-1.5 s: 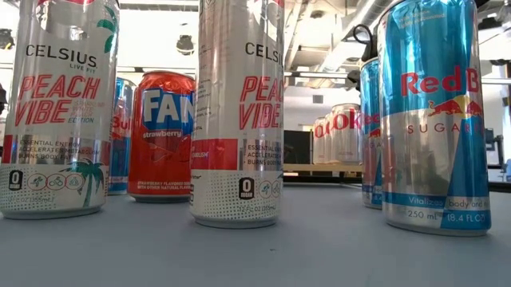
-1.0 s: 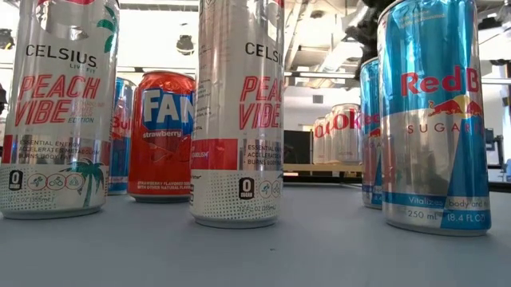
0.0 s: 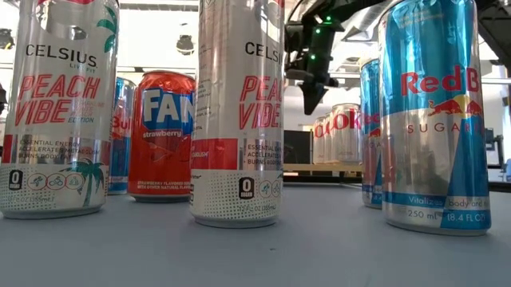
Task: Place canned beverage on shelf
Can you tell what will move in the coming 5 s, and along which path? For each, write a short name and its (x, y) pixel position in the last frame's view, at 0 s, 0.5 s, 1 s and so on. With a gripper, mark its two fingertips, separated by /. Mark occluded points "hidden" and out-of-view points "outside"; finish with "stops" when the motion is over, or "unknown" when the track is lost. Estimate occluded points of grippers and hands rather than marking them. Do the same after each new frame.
robot's right gripper: (307, 112)/(307, 112) (319, 113)/(319, 113) (315, 117)/(315, 117) (314, 114)/(314, 114) (353, 56)/(353, 56) (390, 5)/(390, 5) outside outside outside outside outside

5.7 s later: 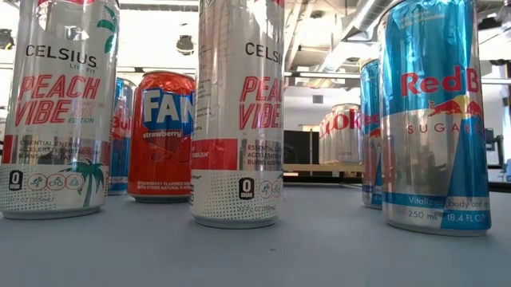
robot's right gripper: outside outside outside outside outside outside (458, 14)/(501, 23) (423, 115)/(474, 123) (437, 170)/(493, 169) (450, 199)/(498, 195) (434, 177)/(466, 178)

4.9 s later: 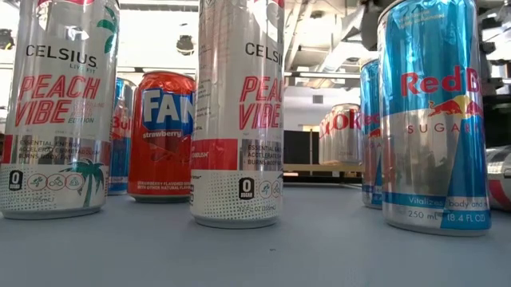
robot's right gripper: (442, 184)/(476, 184) (406, 142)/(430, 147) (374, 95)/(391, 97) (358, 110)/(374, 110) (360, 113)/(388, 114) (394, 94)/(424, 103) (410, 77)/(431, 90) (408, 15)/(415, 37) (414, 18)/(417, 50) (429, 75)/(416, 93) (394, 75)/(387, 90)

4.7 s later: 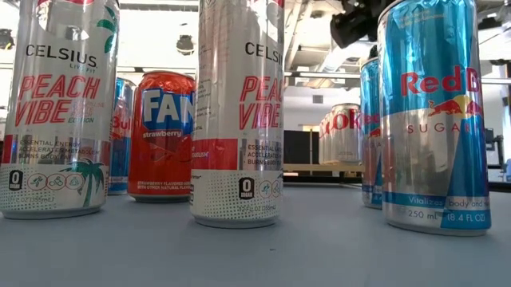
white Celsius Peach Vibe can: hidden hidden hidden hidden hidden hidden (371, 44) (319, 71) (301, 108) (300, 115) (298, 121)
robot's right gripper: (413, 82)/(402, 95) (397, 79)/(390, 93) (407, 87)/(399, 98) (403, 94)/(395, 104) (407, 113)/(401, 119) (420, 104)/(413, 110) (375, 43)/(374, 55) (316, 52)/(318, 59) (302, 104)/(306, 104) (300, 105)/(307, 107) (292, 107)/(304, 110)

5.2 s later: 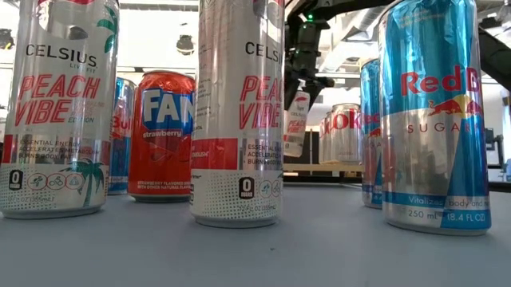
white Celsius Peach Vibe can: (296, 124) (303, 126) (308, 127) (307, 134) (305, 134) stops
robot's right gripper: (290, 107)/(304, 110) (297, 110)/(313, 112) (302, 112)/(317, 114) (300, 121)/(315, 123) (296, 122)/(311, 124) (293, 121)/(309, 123) (290, 121)/(310, 124) (291, 120)/(311, 124) (292, 108)/(312, 113) (328, 66)/(347, 66) (367, 94)/(368, 94)

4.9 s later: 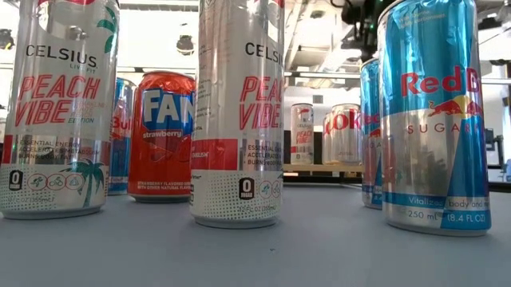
robot's right gripper: (366, 85)/(370, 85) (360, 117)/(360, 117) (353, 132)/(353, 132) (342, 132)/(342, 132) (343, 131)/(343, 131) (364, 83)/(364, 83) outside outside outside outside outside

